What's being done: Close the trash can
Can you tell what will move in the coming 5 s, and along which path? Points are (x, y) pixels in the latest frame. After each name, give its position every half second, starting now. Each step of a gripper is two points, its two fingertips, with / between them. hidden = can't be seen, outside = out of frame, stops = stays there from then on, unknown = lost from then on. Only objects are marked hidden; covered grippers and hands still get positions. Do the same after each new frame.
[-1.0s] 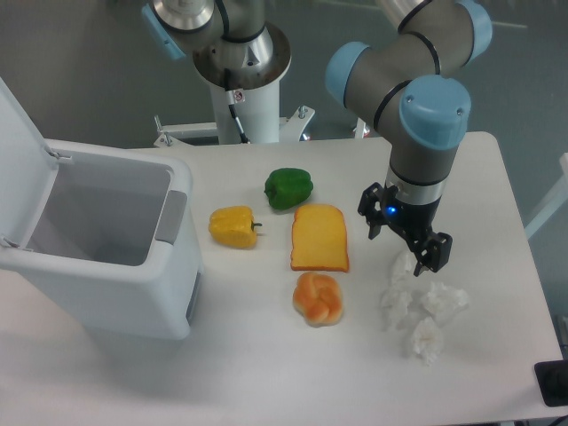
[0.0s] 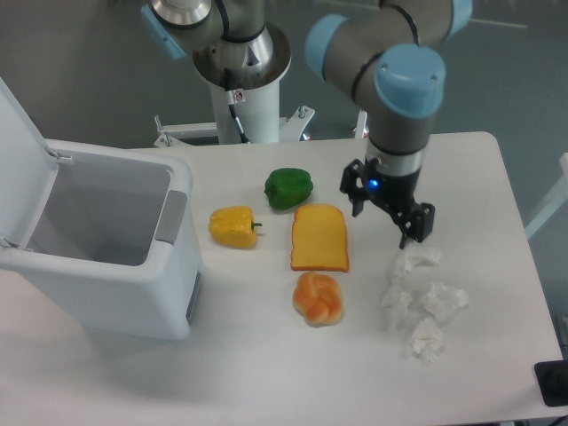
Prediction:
white trash can lid: (9, 162) (9, 162) (9, 162) (9, 162) (9, 162) (9, 162) (9, 162) (9, 162) (11, 162) (15, 163) (23, 166)
gripper: (404, 244)/(361, 214) (371, 195)/(323, 172) (295, 142)/(246, 121) (221, 114)/(169, 93) (163, 100)/(108, 76) (119, 95)/(59, 70) (88, 106)/(28, 77) (71, 115)/(7, 85) (63, 117)/outside (65, 120)/outside (93, 131)/(22, 108)

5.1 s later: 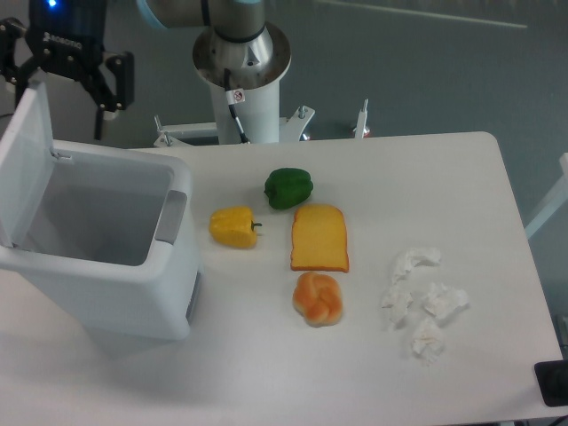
white trash can lid: (25, 166) (43, 176) (67, 192) (79, 200) (84, 204) stops
gripper: (99, 132)/(27, 110) (132, 146)/(59, 128) (168, 178)/(97, 164) (192, 205)/(124, 194) (203, 211)/(136, 202) (211, 217)/(145, 209) (215, 220)/(149, 212) (215, 220)/(150, 212) (215, 222)/(150, 214) (234, 218)/(167, 212) (356, 232)/(293, 220)

